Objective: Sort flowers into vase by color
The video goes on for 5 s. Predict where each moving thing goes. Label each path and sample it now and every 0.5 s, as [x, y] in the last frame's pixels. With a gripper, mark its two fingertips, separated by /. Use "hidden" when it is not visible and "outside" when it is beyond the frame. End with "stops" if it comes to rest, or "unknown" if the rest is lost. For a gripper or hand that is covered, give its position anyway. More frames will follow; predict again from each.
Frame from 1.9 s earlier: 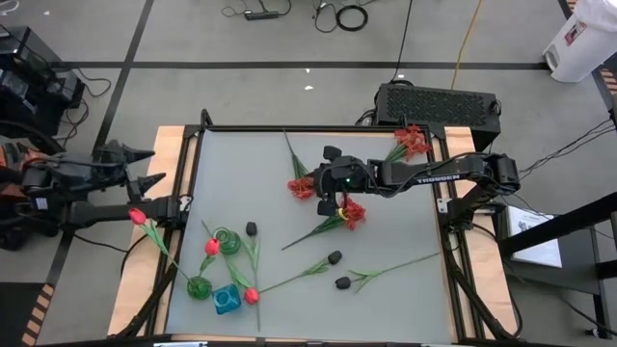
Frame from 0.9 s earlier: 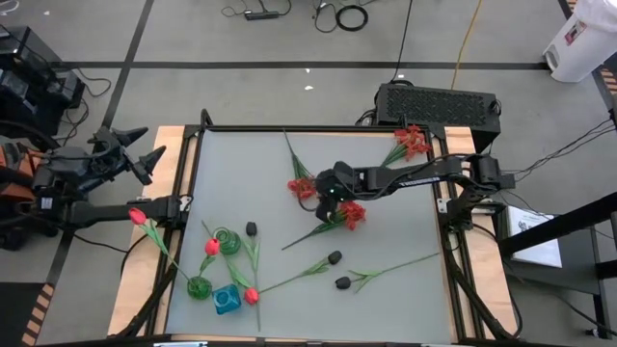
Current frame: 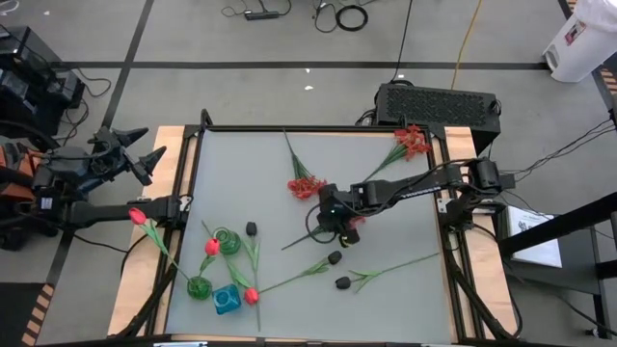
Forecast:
red flower bunch: [336, 219] [336, 219] [336, 219] [326, 204] [315, 190] [304, 179] [302, 172] [307, 167] stops
robot's left gripper: [149, 129]/[167, 148] [151, 130]/[168, 149] [151, 130]/[168, 150] [151, 130]/[168, 150] [152, 124]/[170, 145] [175, 121]/[192, 146] [216, 131]/[224, 157] [233, 132]/[239, 158] [247, 130]/[253, 157] [264, 137]/[267, 164] [265, 135]/[268, 161]
robot's right gripper: [326, 226]/[323, 218] [328, 231]/[324, 223] [328, 231]/[325, 226] [327, 218]/[327, 218] [315, 191]/[315, 191] [296, 174]/[296, 174] [300, 175]/[300, 174] [302, 164]/[303, 163] [300, 163]/[300, 163] [296, 161]/[296, 161] [294, 163]/[295, 163]

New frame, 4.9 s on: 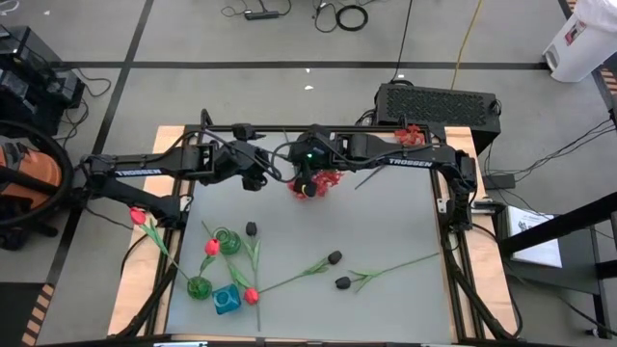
red flower bunch: [305, 165] [304, 164] [303, 163] [302, 162] [302, 161] [301, 159] [293, 155] [263, 128] [201, 110] [173, 112] [189, 132]
robot's left gripper: [264, 136]/[267, 161] [270, 139]/[273, 165] [273, 141]/[276, 168] [274, 145]/[275, 164] [274, 152]/[275, 158] [273, 156]/[273, 157] [260, 151]/[261, 152] [226, 140]/[227, 141] [176, 131]/[176, 132] [155, 138]/[156, 139] [170, 151]/[170, 152]
robot's right gripper: [296, 162]/[296, 162] [293, 166]/[293, 166] [292, 166]/[292, 165] [293, 165]/[293, 165] [292, 165]/[293, 164] [293, 163]/[294, 159] [282, 166]/[285, 154] [292, 165]/[294, 151] [337, 161]/[341, 147] [337, 176]/[340, 163] [312, 180]/[315, 167]

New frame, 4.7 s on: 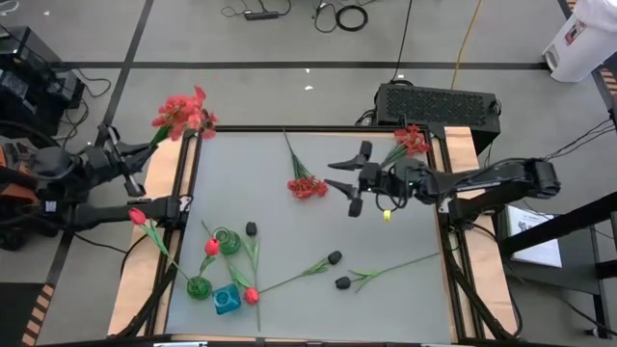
red flower bunch: [176, 121] [198, 140] [202, 141] [221, 150] [220, 123] [236, 141] [252, 159] [264, 169] [268, 167] [272, 165] [277, 159]
robot's left gripper: [159, 145]/[160, 146] [179, 155]/[180, 156] [188, 159]/[188, 161] [204, 166]/[204, 168] [201, 148]/[202, 149] [210, 162]/[211, 164] [234, 174]/[234, 175] [240, 177]/[240, 178] [249, 182]/[248, 184] [250, 181]/[249, 188] [249, 174]/[248, 190]
robot's right gripper: [324, 180]/[327, 167] [303, 183]/[305, 169] [267, 178]/[268, 164] [253, 171]/[254, 157] [252, 179]/[252, 165] [253, 177]/[253, 162] [252, 177]/[253, 163] [256, 176]/[256, 160] [255, 179]/[255, 166] [255, 173]/[255, 172] [267, 167]/[267, 167]

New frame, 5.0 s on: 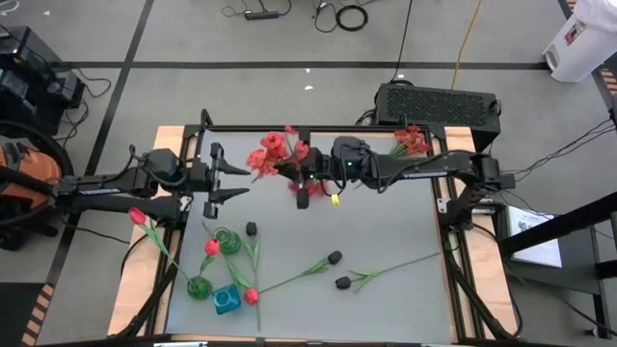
red flower bunch: [277, 159] [277, 162] [269, 164] [262, 165] [258, 167] [256, 169] [254, 171] [227, 162] [197, 148] [177, 162] [161, 198]
robot's left gripper: [249, 174]/[248, 190] [251, 175]/[250, 191] [253, 174]/[252, 189] [253, 173]/[252, 189] [253, 175]/[252, 188] [252, 181]/[252, 182] [251, 183]/[251, 184] [227, 174]/[227, 175] [200, 162]/[201, 163] [186, 166]/[186, 166] [183, 198]/[183, 199]
robot's right gripper: [267, 167]/[267, 167] [272, 172]/[272, 172] [261, 180]/[261, 180] [256, 178]/[256, 178] [253, 181]/[253, 181] [253, 179]/[253, 179] [253, 184]/[253, 175] [261, 187]/[262, 173] [267, 205]/[266, 189] [269, 235]/[266, 218] [269, 237]/[266, 221]

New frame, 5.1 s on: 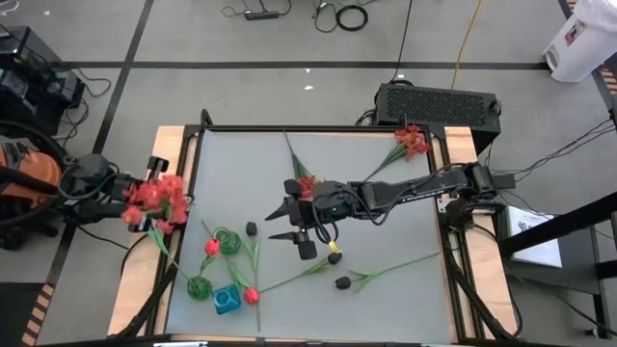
red flower bunch: [158, 206] [160, 202] [163, 197] [164, 193] [163, 190] [177, 190] [211, 199] [226, 210] [226, 216] [223, 209] [217, 196]
robot's left gripper: [181, 204]/[181, 205] [181, 206]/[181, 208] [181, 206]/[181, 207] [182, 205]/[182, 206] [182, 204]/[181, 205] [192, 201]/[191, 203] [214, 213]/[214, 215] [222, 211]/[222, 213] [223, 218]/[222, 219] [221, 220]/[221, 221] [216, 209]/[215, 210]

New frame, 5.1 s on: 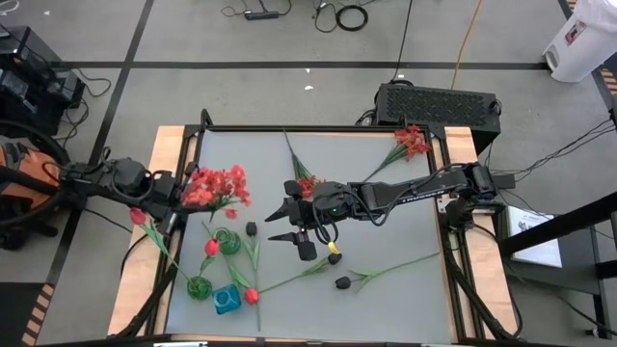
red flower bunch: [216, 194] [212, 197] [208, 200] [207, 208] [206, 211] [207, 212] [220, 230] [233, 249] [243, 265] [239, 273] [239, 273]
robot's left gripper: [216, 209]/[215, 209] [213, 203]/[212, 207] [215, 208]/[214, 210] [215, 218]/[214, 220] [212, 224]/[211, 226] [213, 224]/[212, 226] [212, 222]/[209, 227] [210, 220]/[207, 226] [210, 220]/[207, 226] [210, 220]/[207, 226] [215, 209]/[213, 216]

